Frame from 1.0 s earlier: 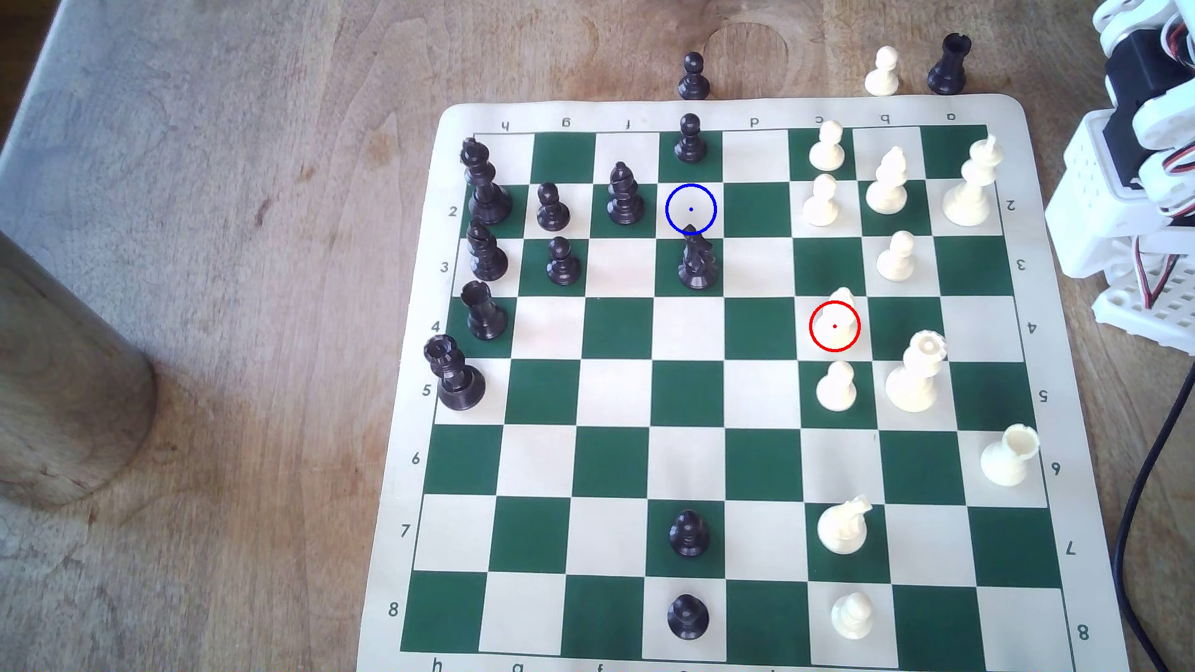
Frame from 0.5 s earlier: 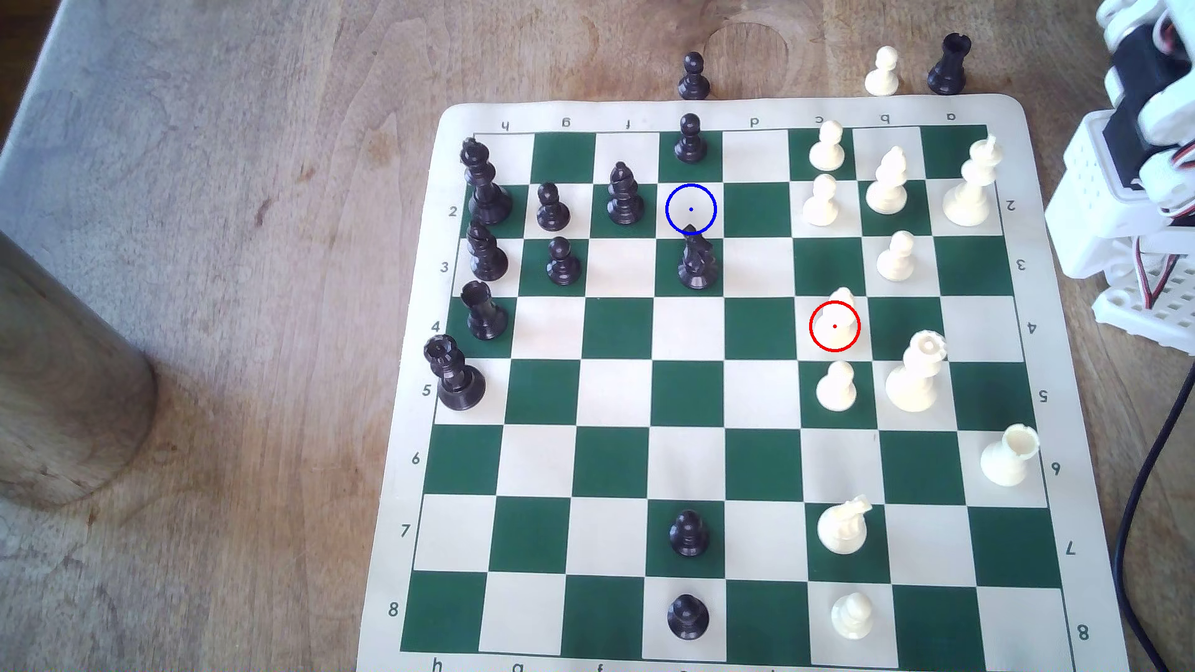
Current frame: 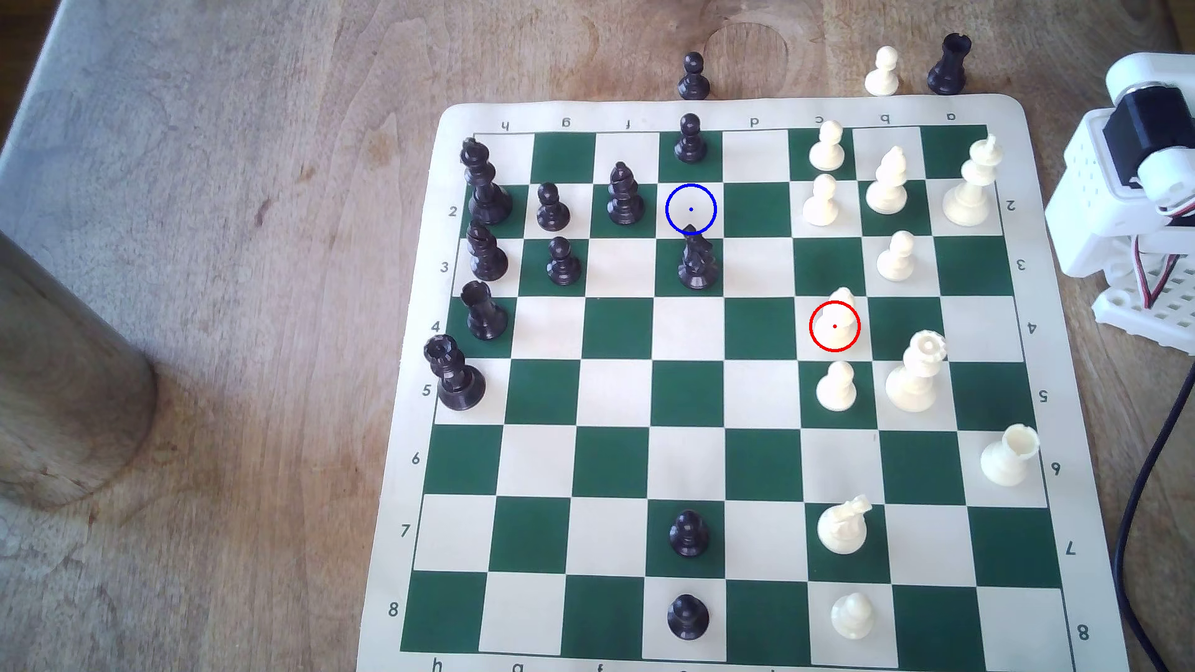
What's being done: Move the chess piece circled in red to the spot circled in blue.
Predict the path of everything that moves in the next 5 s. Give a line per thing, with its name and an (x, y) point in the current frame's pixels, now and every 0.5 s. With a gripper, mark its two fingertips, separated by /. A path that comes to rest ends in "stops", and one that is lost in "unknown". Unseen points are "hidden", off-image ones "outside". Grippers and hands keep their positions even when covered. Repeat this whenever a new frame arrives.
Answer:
white chess bishop: (838, 317) (838, 317) (838, 317) (838, 317) (838, 317) (838, 317) (838, 317) (838, 317) (826, 295) (763, 192) (713, 145)
gripper: outside outside (900, 90)/(900, 90) (893, 211)/(893, 213) (850, 255)/(849, 277) (839, 265)/(835, 294) (838, 292)/(835, 319) (836, 306)/(834, 327) (826, 301)/(824, 316) (774, 179)/(770, 191) (720, 128)/(714, 140)

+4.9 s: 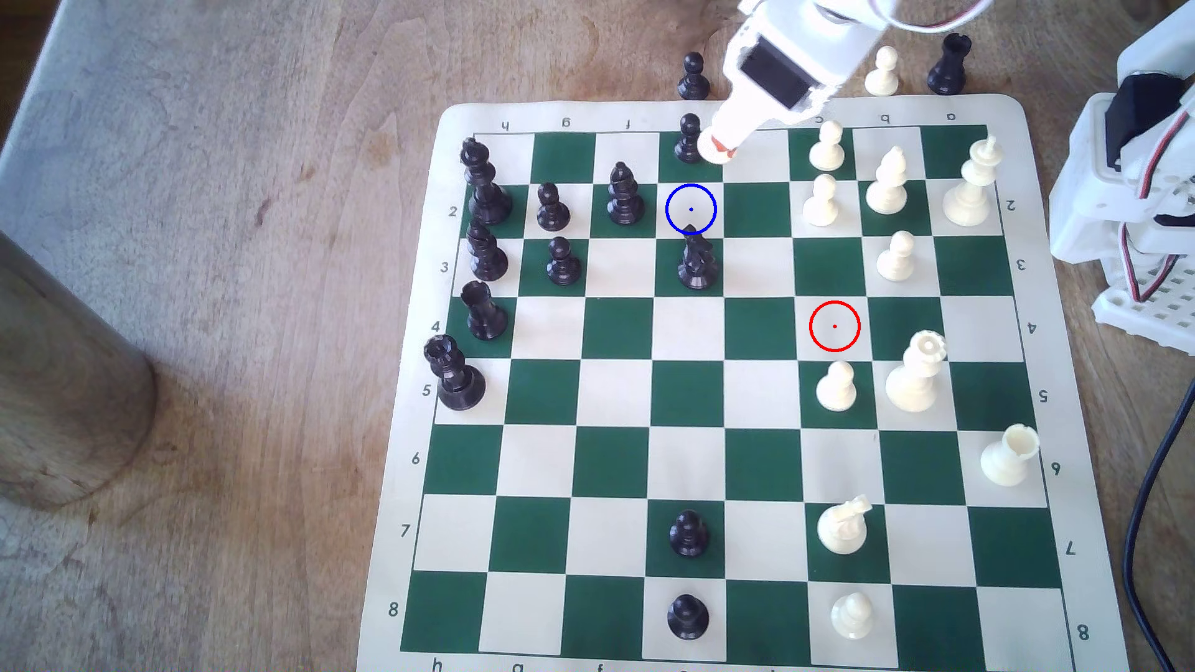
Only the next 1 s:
white chess bishop: (717, 136) (697, 179) (689, 199)
gripper: (726, 123)/(719, 135) (699, 173)/(693, 185) (692, 189)/(687, 201)

